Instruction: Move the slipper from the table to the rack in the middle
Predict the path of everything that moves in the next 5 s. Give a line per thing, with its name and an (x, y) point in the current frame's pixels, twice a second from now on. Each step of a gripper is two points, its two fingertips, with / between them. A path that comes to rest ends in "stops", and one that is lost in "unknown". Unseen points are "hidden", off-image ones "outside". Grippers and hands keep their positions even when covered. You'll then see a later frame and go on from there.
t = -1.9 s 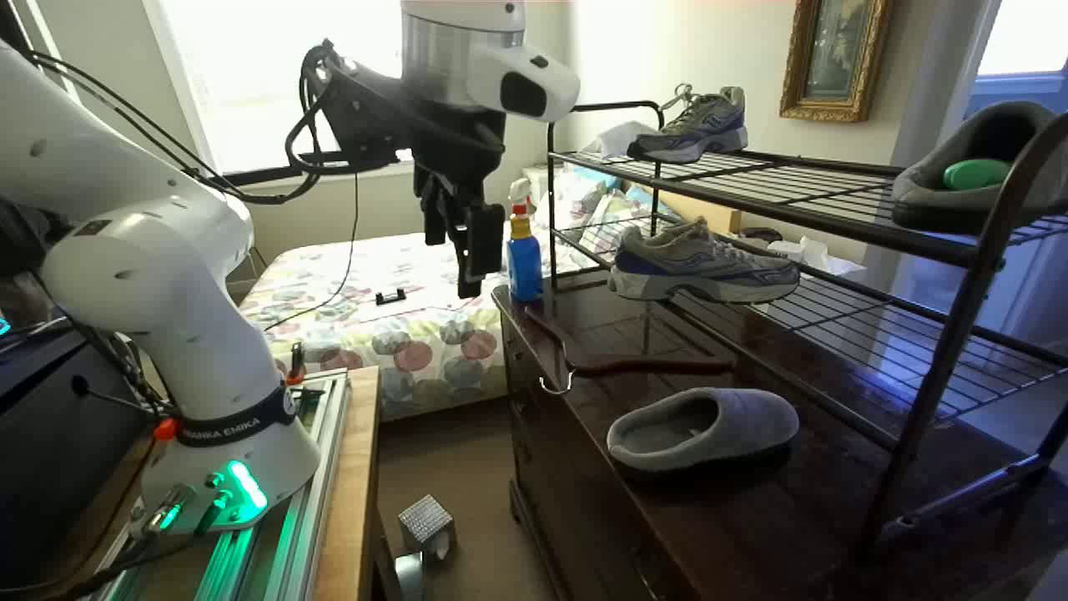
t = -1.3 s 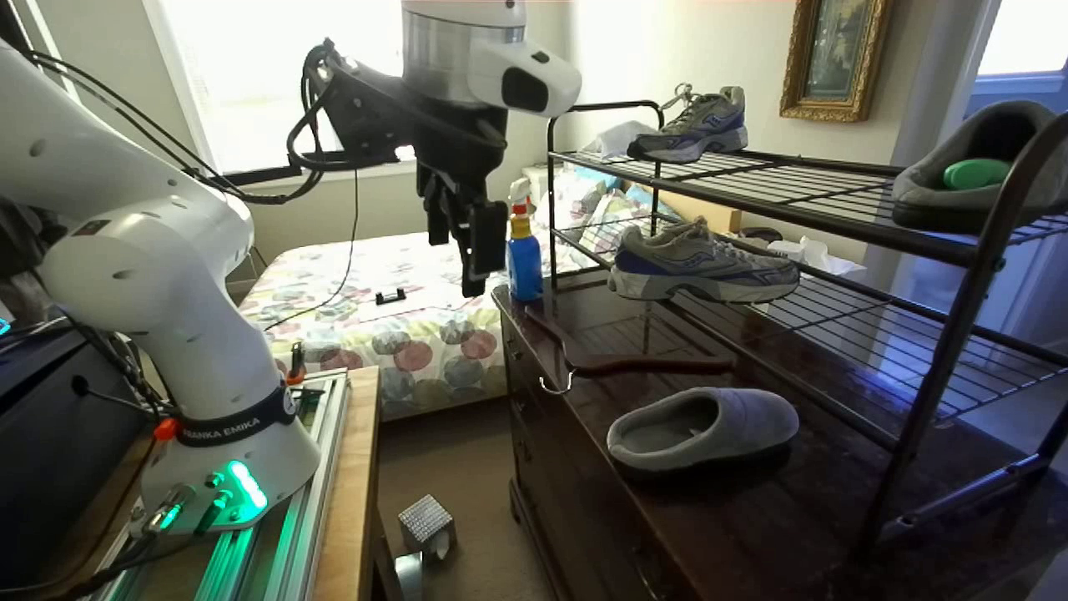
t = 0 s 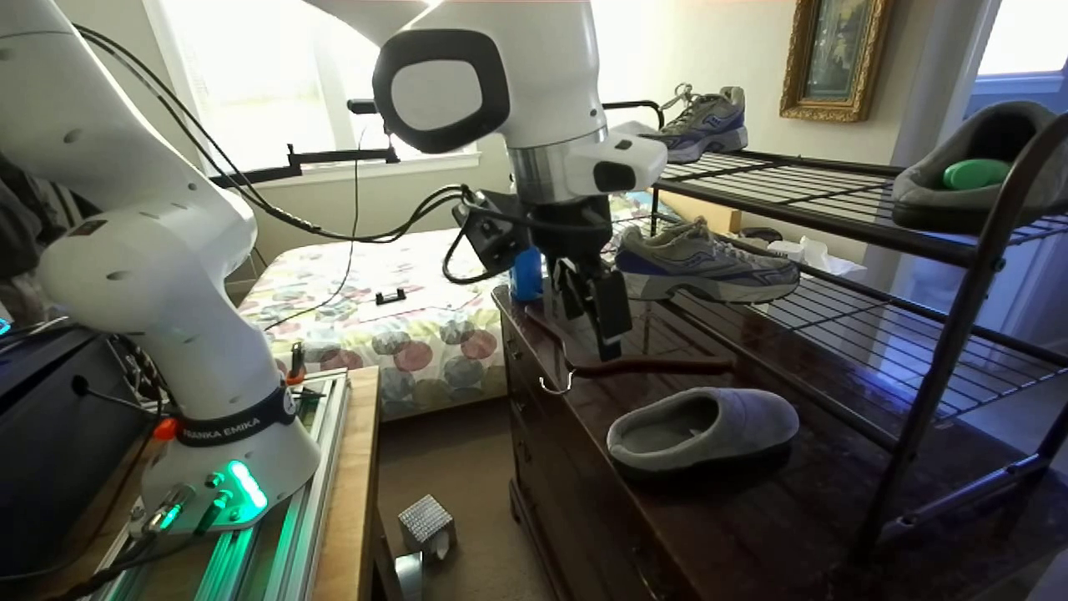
grey slipper: (703, 431) (703, 431) (703, 431) (703, 431) (703, 431) (703, 431) (703, 431) (700, 434) (674, 455) (618, 452) (563, 422)
gripper: (608, 356)/(576, 318) (638, 393)/(604, 347) (705, 431)/(667, 378) (693, 473)/(658, 414) (710, 485)/(665, 428) (721, 476)/(678, 418) (726, 455)/(695, 414) (721, 448)/(712, 437) (697, 486)/(695, 483) (626, 490)/(625, 487) (558, 443)/(557, 440)

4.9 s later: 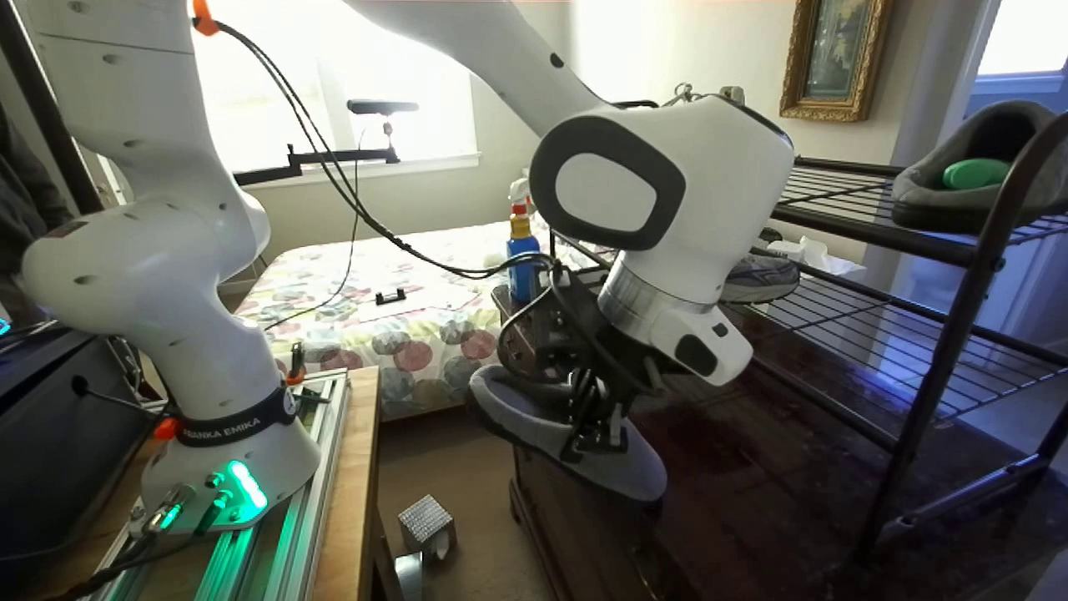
grey slipper: (567, 436) (552, 386) (578, 338) (625, 291) (637, 279) (646, 272) (680, 258) (703, 284) (734, 287) (764, 288) (771, 288)
gripper: (569, 458)/(568, 454) (550, 401)/(549, 398) (565, 350)/(564, 348) (631, 310)/(629, 308) (652, 283)/(650, 281) (657, 279)/(655, 276) (697, 259)/(695, 258) (715, 288)/(713, 286) (751, 270)/(748, 268) (776, 299)/(773, 297) (785, 291)/(782, 289)

